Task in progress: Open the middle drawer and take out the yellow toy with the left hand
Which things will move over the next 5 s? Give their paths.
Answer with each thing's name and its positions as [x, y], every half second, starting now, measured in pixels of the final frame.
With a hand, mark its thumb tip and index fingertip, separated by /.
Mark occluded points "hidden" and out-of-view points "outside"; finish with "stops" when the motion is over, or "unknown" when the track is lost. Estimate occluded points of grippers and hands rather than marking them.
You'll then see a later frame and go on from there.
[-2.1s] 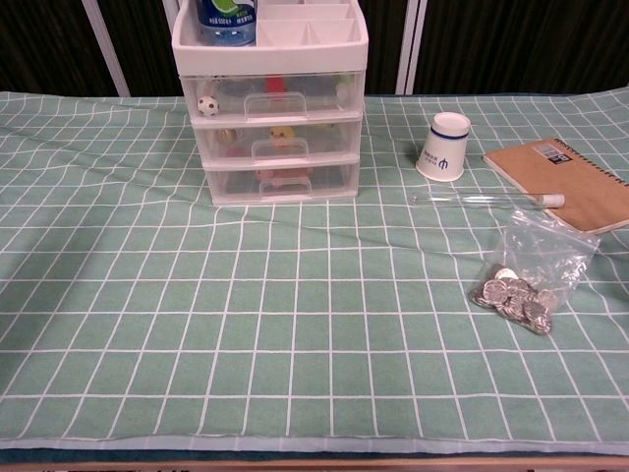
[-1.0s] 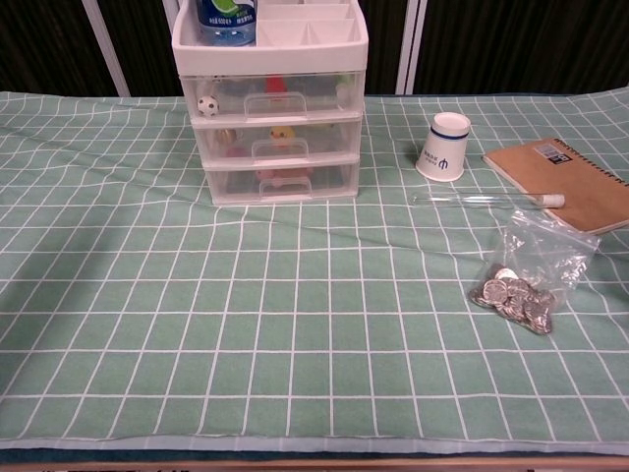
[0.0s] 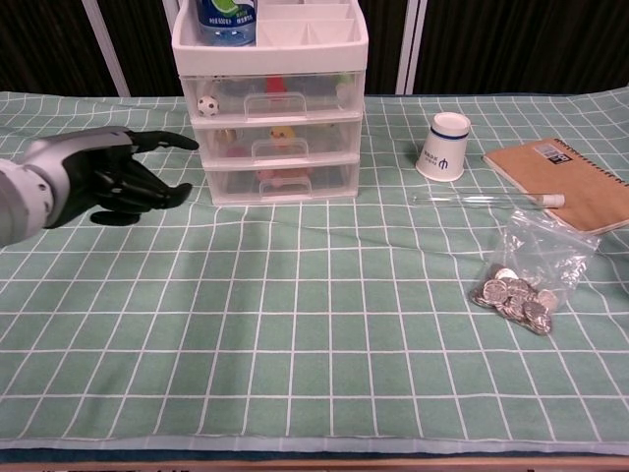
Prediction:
left robot hand: [189, 187]/[197, 146] [260, 192]/[258, 159] [299, 188]/[289, 160] [310, 179]/[299, 153] [305, 182]/[291, 157] [321, 178]/[308, 154] [325, 179]/[317, 159] [321, 190]/[319, 172] [311, 192]/[316, 165] [291, 170]/[303, 132] [274, 159]/[286, 123]

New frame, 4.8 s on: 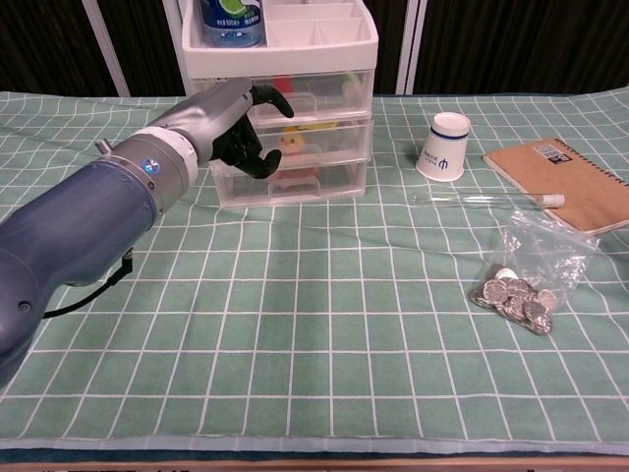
yellow rubber duck: [292, 142] [291, 143] [289, 151] [282, 165] [271, 177] [270, 185] [266, 194] [261, 206] stops
clear plastic drawer: [288, 140] [288, 142] [288, 151] [282, 166] [272, 177] [269, 184] [265, 191] [259, 200] stops
left robot hand: [278, 154]/[291, 115] [267, 165]/[279, 136] [257, 174]/[268, 158] [241, 179]/[251, 174] [221, 186]/[232, 182] [219, 194]/[231, 191] [214, 204]/[226, 201] [206, 216]/[220, 213] [207, 231]/[221, 205] [227, 206]/[244, 162] [230, 192]/[241, 160]

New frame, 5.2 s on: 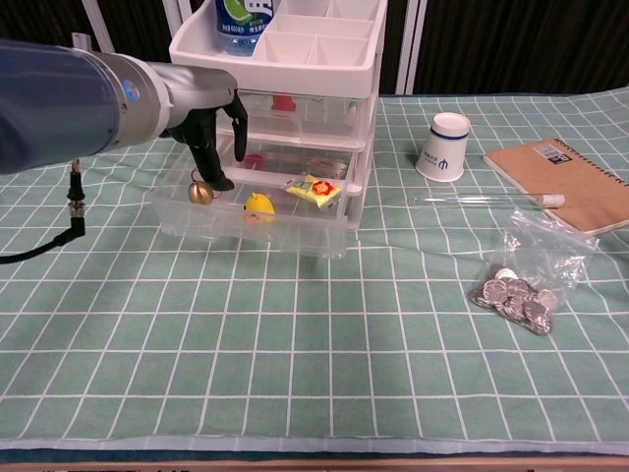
yellow rubber duck: [258, 207] [258, 207] [259, 208] [259, 208] [259, 207] [258, 207] [263, 192] [230, 145] [137, 147] [72, 235] [94, 296]
left robot hand: [231, 187]/[240, 159] [246, 206]/[254, 175] [256, 212]/[263, 185] [255, 214]/[262, 189] [252, 216]/[259, 192] [251, 216]/[260, 194] [256, 201]/[266, 179] [221, 154]/[235, 128] [126, 156]/[144, 130] [60, 246]/[79, 220] [83, 308]/[103, 278]

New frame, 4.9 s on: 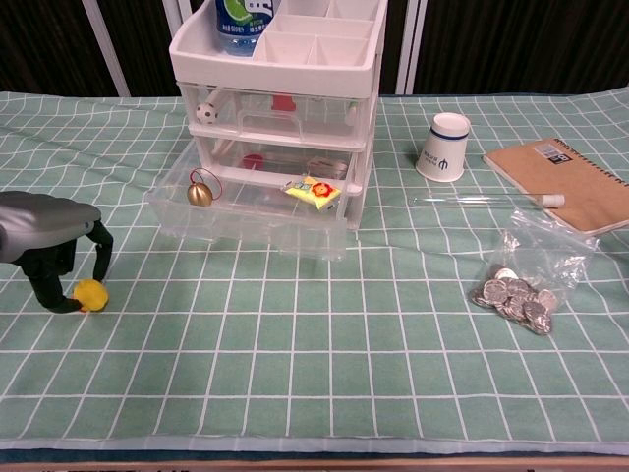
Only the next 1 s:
yellow rubber duck: [89, 295] [110, 300] [110, 300]
left robot hand: [79, 306]/[97, 280] [101, 319]/[128, 271] [67, 238]/[113, 139]

